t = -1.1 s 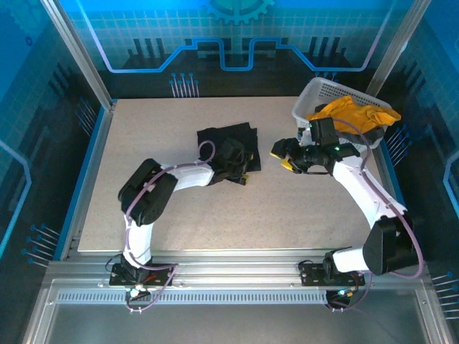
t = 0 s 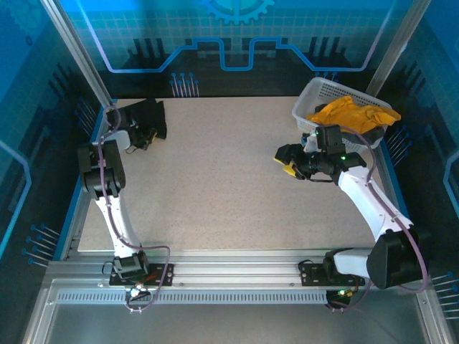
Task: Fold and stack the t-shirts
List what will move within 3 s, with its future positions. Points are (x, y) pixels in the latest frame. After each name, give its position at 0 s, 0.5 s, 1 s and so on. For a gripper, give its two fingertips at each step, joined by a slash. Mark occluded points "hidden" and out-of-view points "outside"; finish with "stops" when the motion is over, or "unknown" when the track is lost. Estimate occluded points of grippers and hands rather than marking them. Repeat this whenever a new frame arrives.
robot's left gripper: (155, 135)/(155, 134) (151, 148)/(158, 138) (128, 147)/(145, 127) (134, 185)/(159, 178) (136, 165)/(160, 159) (142, 159)/(166, 155) (143, 161)/(167, 157)
robot's right gripper: (275, 158)/(283, 167) (269, 149)/(284, 164) (290, 128)/(313, 138) (296, 160)/(322, 161) (299, 149)/(324, 148) (303, 161)/(328, 161) (299, 169)/(323, 167)

